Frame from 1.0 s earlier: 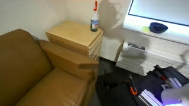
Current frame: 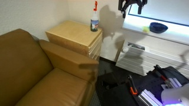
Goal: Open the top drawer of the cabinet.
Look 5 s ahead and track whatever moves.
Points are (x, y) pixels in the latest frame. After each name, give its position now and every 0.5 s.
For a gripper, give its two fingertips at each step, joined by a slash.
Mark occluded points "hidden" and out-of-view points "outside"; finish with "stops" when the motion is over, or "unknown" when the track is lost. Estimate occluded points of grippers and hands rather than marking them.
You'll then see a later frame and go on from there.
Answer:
gripper: (139, 13)/(125, 17) (135, 16)/(122, 20) (124, 33)/(113, 33) (117, 50)/(108, 49) (110, 45)/(101, 43) (106, 47)/(98, 45) (102, 47)/(95, 43) (102, 47)/(95, 43) (102, 43)/(95, 38) (103, 43)/(96, 38) (105, 47)/(99, 42)

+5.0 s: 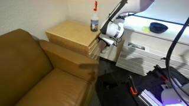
gripper: (105, 47)/(99, 42) (101, 47)/(94, 42) (101, 45)/(94, 40) (101, 45)/(95, 41) (102, 46)/(95, 42) (101, 46)/(95, 41) (103, 44)/(96, 40) (110, 43)/(105, 38) (108, 43)/(103, 38) (105, 45)/(99, 41) (101, 45)/(95, 40)

